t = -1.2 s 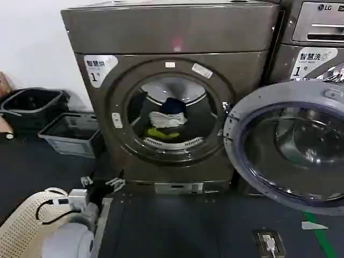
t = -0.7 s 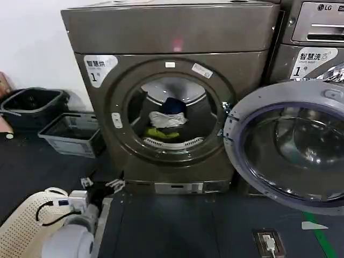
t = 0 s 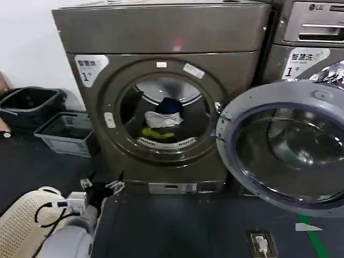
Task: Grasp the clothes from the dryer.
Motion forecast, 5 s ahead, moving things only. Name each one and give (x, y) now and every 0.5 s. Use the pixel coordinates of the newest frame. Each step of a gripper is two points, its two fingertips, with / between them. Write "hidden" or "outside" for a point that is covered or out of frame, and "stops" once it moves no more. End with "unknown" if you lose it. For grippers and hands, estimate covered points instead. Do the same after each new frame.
yellow-green cloth: (157, 134) (147, 134) (140, 135) (137, 135) (136, 138) (134, 144) (132, 151) (132, 159) (129, 170) (126, 178) (126, 181)

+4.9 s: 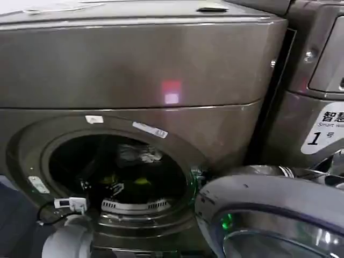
yellow-green cloth: (126, 181) (126, 181) (126, 181) (126, 181) (126, 181) (126, 182) (126, 182) (137, 179) (146, 166) (146, 151) (141, 145)
robot's left gripper: (101, 164)/(122, 166) (106, 165)/(123, 175) (121, 164)/(126, 182) (124, 162)/(122, 180) (132, 161)/(129, 178) (135, 168)/(132, 185) (136, 178)/(136, 178) (142, 181)/(142, 181) (153, 154)/(153, 154) (146, 117)/(146, 117) (132, 117)/(132, 117)

